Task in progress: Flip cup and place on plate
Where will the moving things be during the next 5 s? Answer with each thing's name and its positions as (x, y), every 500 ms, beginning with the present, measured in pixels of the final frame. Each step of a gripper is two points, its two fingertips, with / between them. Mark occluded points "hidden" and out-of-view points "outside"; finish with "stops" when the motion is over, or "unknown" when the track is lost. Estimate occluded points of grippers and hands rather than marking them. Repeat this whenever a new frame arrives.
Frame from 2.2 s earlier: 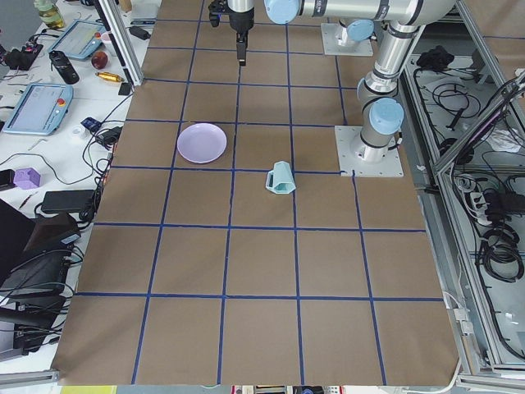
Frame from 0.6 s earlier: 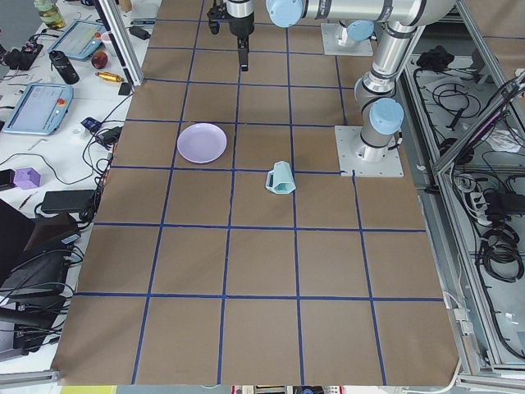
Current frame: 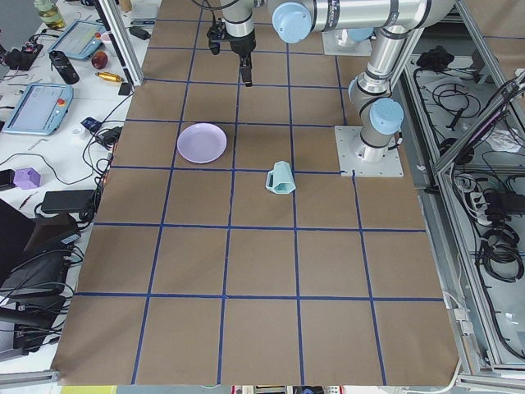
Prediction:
mint green faceted cup: (281, 178) (281, 178) (281, 178) (281, 178) (281, 178) (281, 178) (281, 178) (281, 176) (279, 173) (273, 165) (255, 146)
robot's left gripper: (249, 85)/(248, 65) (255, 102)/(254, 78) (264, 135)/(265, 109) (273, 170)/(278, 144) (271, 189)/(276, 165) (276, 190)/(279, 168) (282, 185)/(284, 166) (283, 172)/(284, 161) (283, 165)/(283, 165) (277, 160)/(277, 159) (256, 133)/(256, 132)

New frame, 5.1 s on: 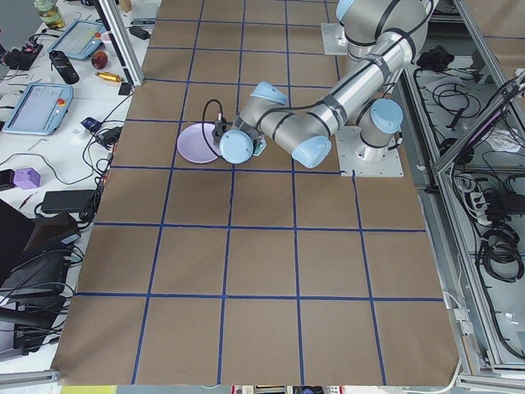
mint green faceted cup: (252, 142) (230, 134) (207, 126) (202, 129) (202, 134) stops
robot's left gripper: (251, 126)/(252, 125) (232, 108)/(232, 108) (214, 113)/(215, 112) (209, 125)/(210, 124) (209, 127)/(209, 127) (207, 129)/(211, 126) (202, 121)/(215, 107) (218, 93)/(228, 78) (237, 69)/(244, 53) (249, 55)/(253, 40) (251, 52)/(255, 36)

